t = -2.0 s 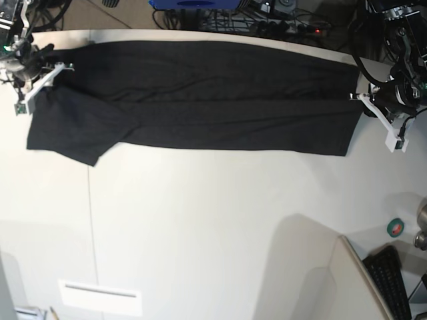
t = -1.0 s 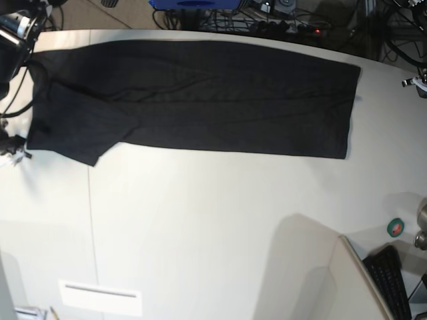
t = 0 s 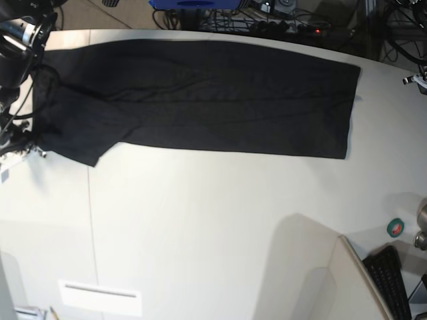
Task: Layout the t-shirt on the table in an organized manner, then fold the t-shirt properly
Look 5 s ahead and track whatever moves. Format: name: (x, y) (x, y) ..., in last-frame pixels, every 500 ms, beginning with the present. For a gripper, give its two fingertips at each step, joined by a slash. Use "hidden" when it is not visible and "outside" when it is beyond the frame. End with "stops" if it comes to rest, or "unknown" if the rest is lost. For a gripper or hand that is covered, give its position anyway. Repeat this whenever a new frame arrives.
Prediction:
black t-shirt: (191, 99) (192, 99) (193, 99) (195, 98) (195, 98) (195, 98) (192, 112) (193, 114) (193, 114) (193, 114) (199, 116)
robot's left gripper: (420, 91)/(420, 91) (415, 84)/(415, 84) (418, 91)/(418, 91) (416, 91)/(416, 91) (399, 96)/(399, 96) (329, 116)/(329, 116) (305, 147)/(305, 147) (362, 132)/(361, 132) (359, 121)/(329, 121) (341, 126)/(319, 125) (349, 127)/(347, 128)
robot's right gripper: (29, 154)/(29, 154) (30, 153)/(30, 153) (48, 113)/(48, 112) (68, 83)/(67, 83) (70, 87)/(57, 86) (65, 102)/(64, 102) (62, 131)/(62, 131) (39, 138)/(39, 138) (46, 133)/(45, 133) (46, 132)/(45, 132) (46, 129)/(46, 129)

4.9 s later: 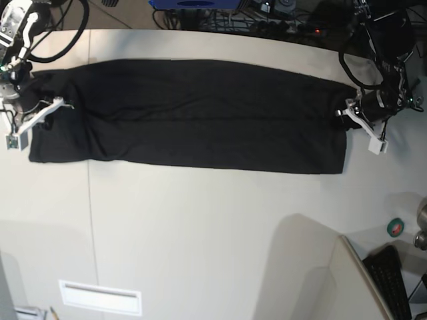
black t-shirt: (193, 116) (222, 115) (199, 115) (187, 114) (185, 114) stops
robot's left gripper: (337, 126)/(335, 127) (358, 123)/(356, 123) (295, 120)/(292, 118) (248, 127)/(246, 126) (238, 125)/(235, 124) (243, 119)/(241, 118) (221, 119)/(218, 117) (208, 133)/(181, 111) (348, 132)/(348, 132) (420, 81)/(420, 81) (418, 76)/(418, 76)
robot's right gripper: (46, 131)/(46, 131) (46, 129)/(46, 129) (46, 130)/(46, 130) (46, 130)/(46, 130) (46, 130)/(46, 130) (46, 130)/(46, 130) (46, 132)/(46, 132) (46, 132)/(46, 132) (121, 133)/(121, 133) (228, 100)/(209, 119) (222, 118)/(207, 132)

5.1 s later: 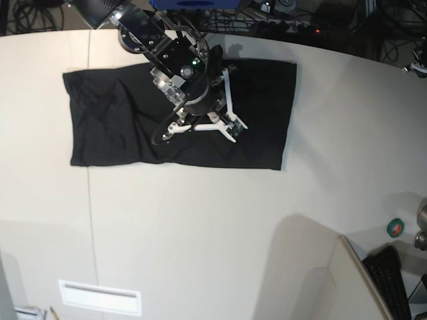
black t-shirt: (181, 114) (180, 114) (180, 114) (180, 114) (180, 114) (180, 114) (182, 114) (182, 114) (182, 114) (186, 114) (203, 113)
robot's left gripper: (418, 77)/(418, 77) (418, 78)/(418, 78) (414, 73)/(414, 73) (413, 72)/(413, 72) (376, 96)/(376, 96) (326, 126)/(326, 126) (298, 132)/(298, 132) (281, 133)/(281, 133) (279, 132)/(279, 132) (254, 129)/(254, 129) (253, 129)/(252, 129)
robot's right gripper: (215, 125)/(212, 128) (191, 144)/(190, 145) (192, 137)/(171, 143) (154, 151)/(154, 151) (77, 147)/(48, 138) (101, 132)/(74, 126) (123, 124)/(98, 121) (102, 126)/(94, 124) (98, 122)/(97, 122) (102, 130)/(100, 130) (172, 127)/(170, 127)

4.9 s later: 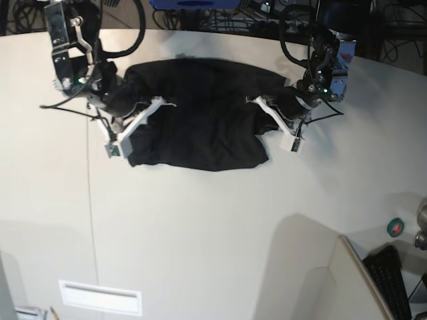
black t-shirt: (199, 113) (214, 112) (217, 112) (220, 112) (223, 112) stops
robot's left gripper: (252, 129)/(252, 129) (255, 127)/(255, 127) (255, 127)/(255, 127) (255, 127)/(255, 127) (255, 127)/(255, 127) (261, 127)/(261, 127) (265, 127)/(264, 127) (271, 126)/(271, 126) (337, 103)/(337, 103) (358, 106)/(358, 106) (361, 100)/(361, 100)
robot's right gripper: (153, 128)/(151, 128) (210, 133)/(208, 133) (222, 141)/(220, 141) (233, 135)/(231, 135) (246, 127)/(243, 127) (244, 132)/(241, 132) (241, 133)/(239, 133) (242, 136)/(240, 137) (259, 136)/(238, 138) (324, 128)/(304, 142) (205, 132)/(205, 132)

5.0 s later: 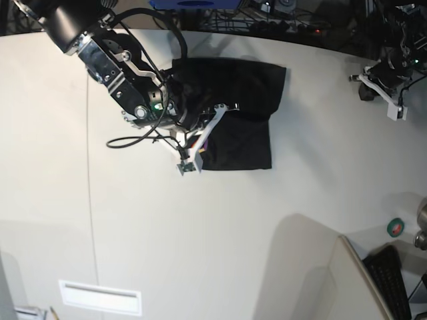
black t-shirt: (226, 113) (227, 113) (228, 114) (228, 114) (228, 114) (228, 114) (225, 114) (214, 117) (203, 119) (193, 116) (190, 119)
robot's left gripper: (361, 100)/(361, 100) (361, 99)/(361, 99) (361, 99)/(361, 99) (361, 100)/(361, 100) (355, 108)/(355, 108) (320, 132)/(291, 131) (259, 130)/(233, 128) (255, 132)/(252, 132) (222, 147)/(222, 143) (178, 142)/(178, 138) (186, 148)/(186, 144)
robot's right gripper: (205, 132)/(205, 132) (200, 122)/(199, 122) (271, 168)/(270, 168) (245, 116)/(244, 116) (255, 87)/(255, 88) (202, 146)/(202, 146) (169, 141)/(169, 141) (124, 154)/(124, 154) (83, 149)/(82, 149) (82, 145)/(82, 145) (82, 145)/(82, 145)

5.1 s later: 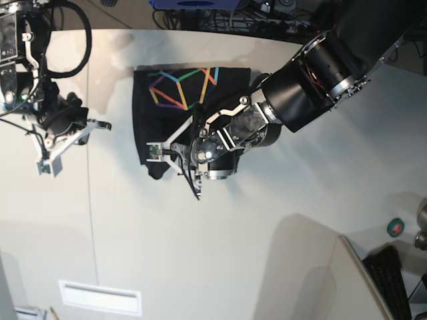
black t-shirt: (190, 120) (191, 133) (190, 133) (192, 130) (194, 125) (195, 125) (198, 127) (204, 131) stops
robot's left gripper: (186, 149)/(186, 145) (181, 180)/(181, 165) (216, 172)/(216, 172) (236, 97)/(236, 97) (239, 97)/(239, 97) (243, 102)/(243, 102) (233, 136)/(233, 136) (265, 116)/(265, 116) (317, 79)/(317, 79) outside outside
robot's right gripper: (83, 145)/(82, 145) (88, 143)/(87, 143) (132, 124)/(132, 124) (179, 115)/(179, 115) (189, 101)/(188, 101) (179, 105)/(179, 106) (175, 110)/(174, 110) (144, 124)/(144, 125) (95, 69)/(94, 69) outside outside

